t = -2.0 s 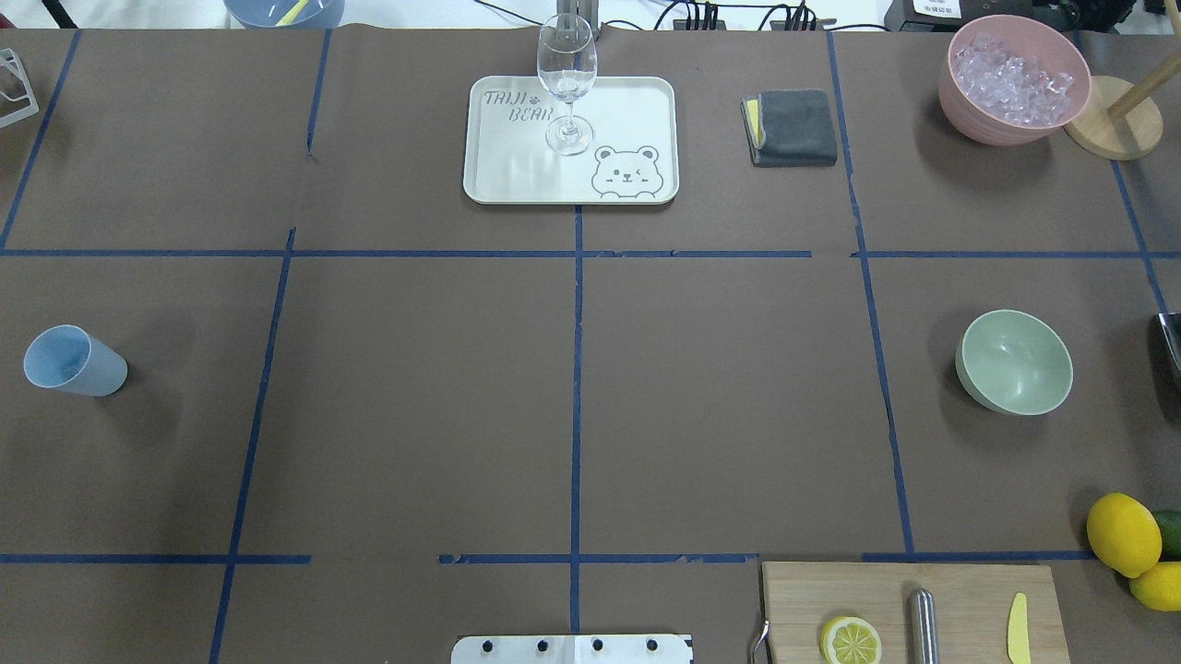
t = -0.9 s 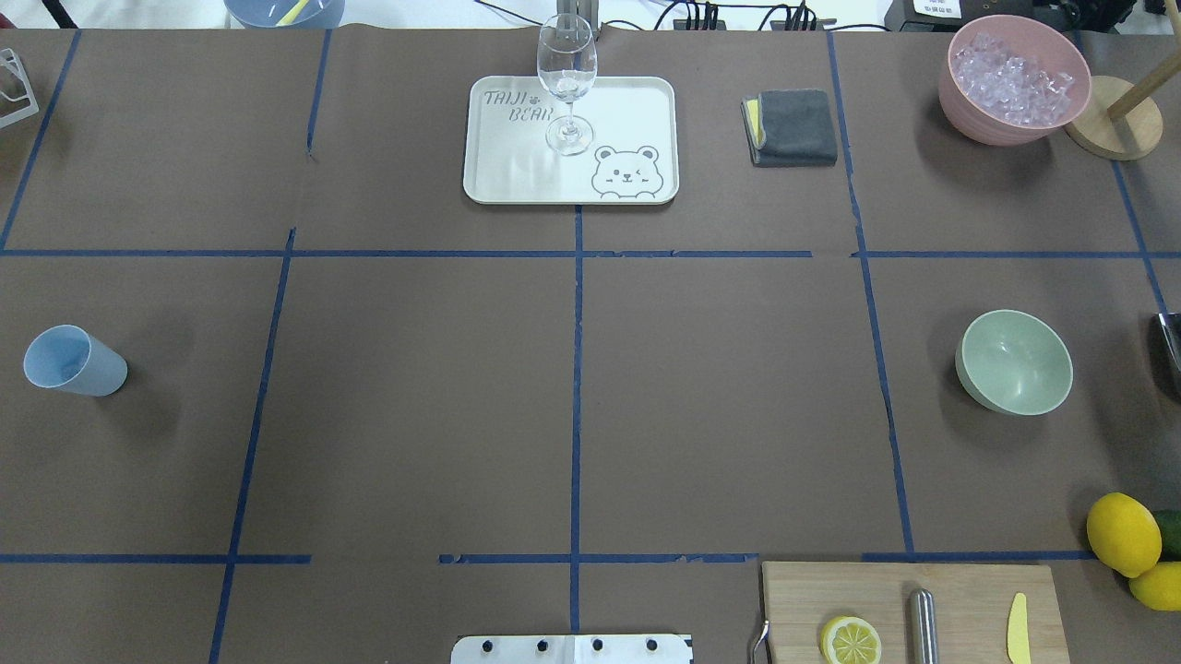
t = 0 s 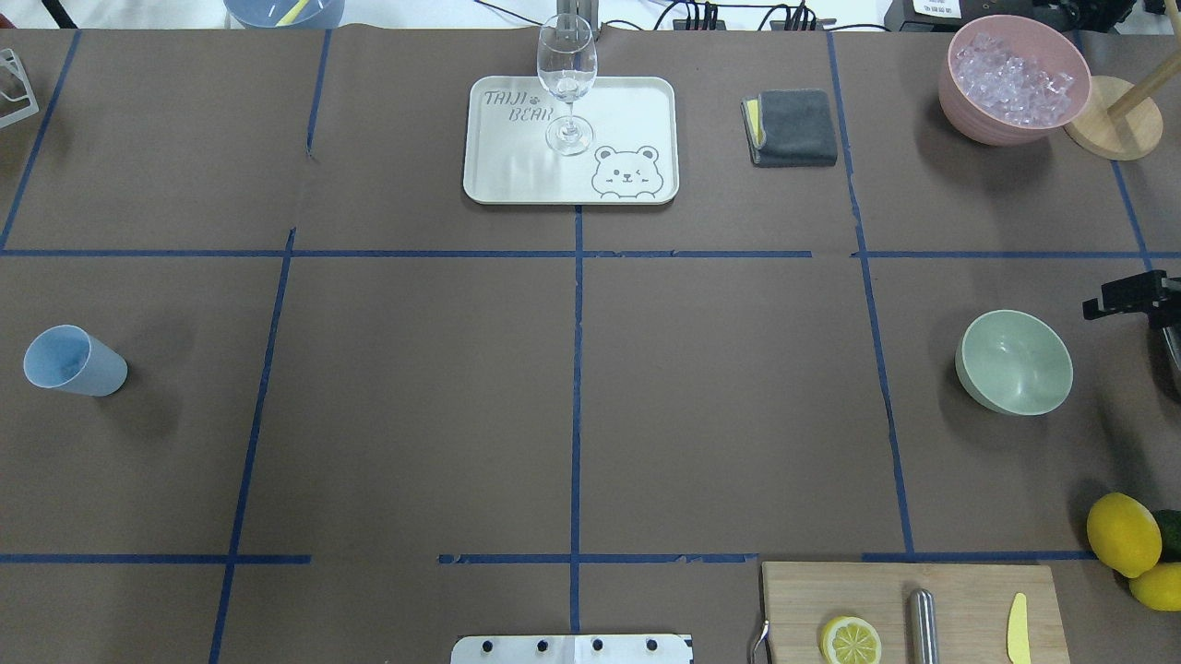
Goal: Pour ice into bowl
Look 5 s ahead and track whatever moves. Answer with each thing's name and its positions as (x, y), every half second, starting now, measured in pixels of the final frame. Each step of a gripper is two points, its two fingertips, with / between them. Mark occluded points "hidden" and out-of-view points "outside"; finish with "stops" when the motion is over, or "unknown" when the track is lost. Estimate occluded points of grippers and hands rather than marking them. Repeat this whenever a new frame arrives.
green bowl: (1013, 361) (1013, 361) (1013, 361) (998, 361) (978, 361) (832, 341) (686, 320) (584, 326) (517, 338) (477, 349) (457, 353)
robot's left gripper: outside outside/(13, 265) outside/(22, 291) outside/(62, 323) (42, 382)/(122, 380) (55, 430)/(134, 425) (38, 421)/(114, 417) (31, 402)/(103, 397) (64, 400)/(134, 397) (64, 400)/(134, 398) (44, 381)/(116, 380)
robot's right gripper: (1087, 310)/(1147, 319) (1052, 355)/(1112, 361) (1023, 367)/(1078, 372) (1024, 376)/(1039, 377) (1010, 367)/(1013, 367) (893, 306)/(895, 306) (730, 323)/(733, 324) (634, 345)/(637, 345) (567, 356)/(570, 357) (528, 363)/(531, 363) (503, 366)/(506, 367)

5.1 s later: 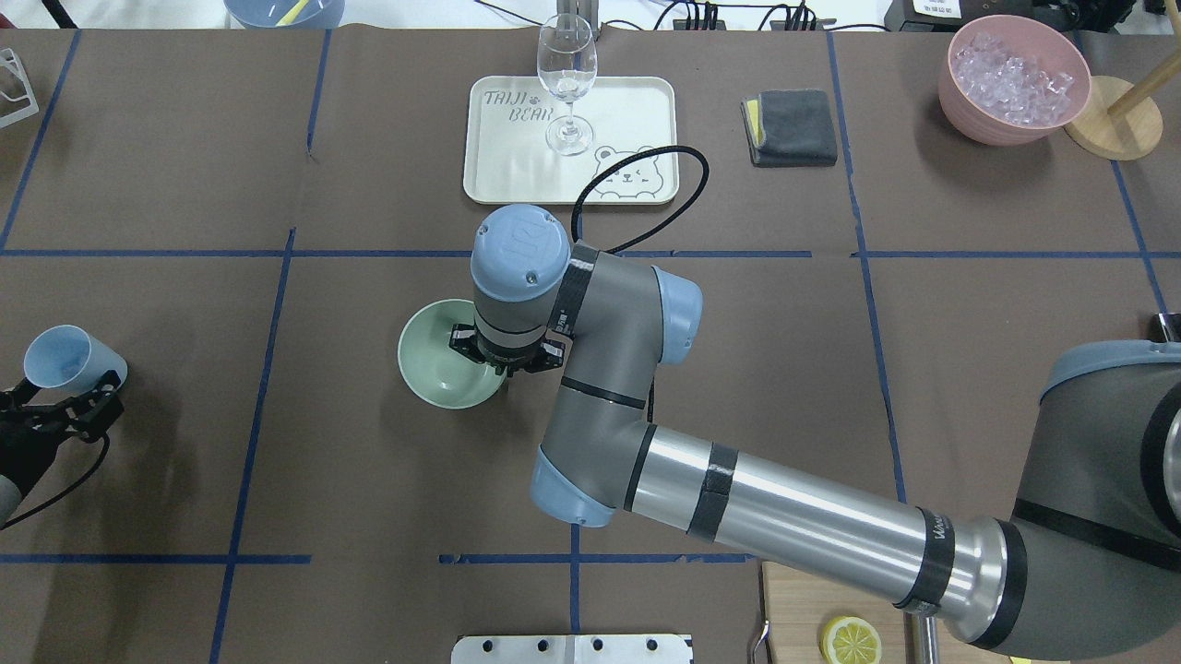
light blue cup: (74, 361) (73, 358) (90, 333) (128, 303) (259, 276) (334, 266) (337, 284) (340, 302) stops
portion of ice cubes: hidden hidden hidden hidden (262, 286) (334, 275) hidden hidden hidden hidden (447, 363)
robot's left gripper: (40, 377)/(112, 376) (51, 364)/(119, 362) (70, 345)/(124, 346) (111, 303)/(167, 309) (254, 277)/(310, 289) (308, 261)/(364, 282) (317, 275)/(361, 305) (325, 282)/(347, 314) (331, 279)/(333, 310) (335, 280)/(328, 309) (338, 277)/(325, 305)
robot's right gripper: (500, 369)/(504, 370) (470, 369)/(509, 377) (456, 330)/(527, 348) (576, 294)/(644, 316) (624, 302)/(692, 320) stops

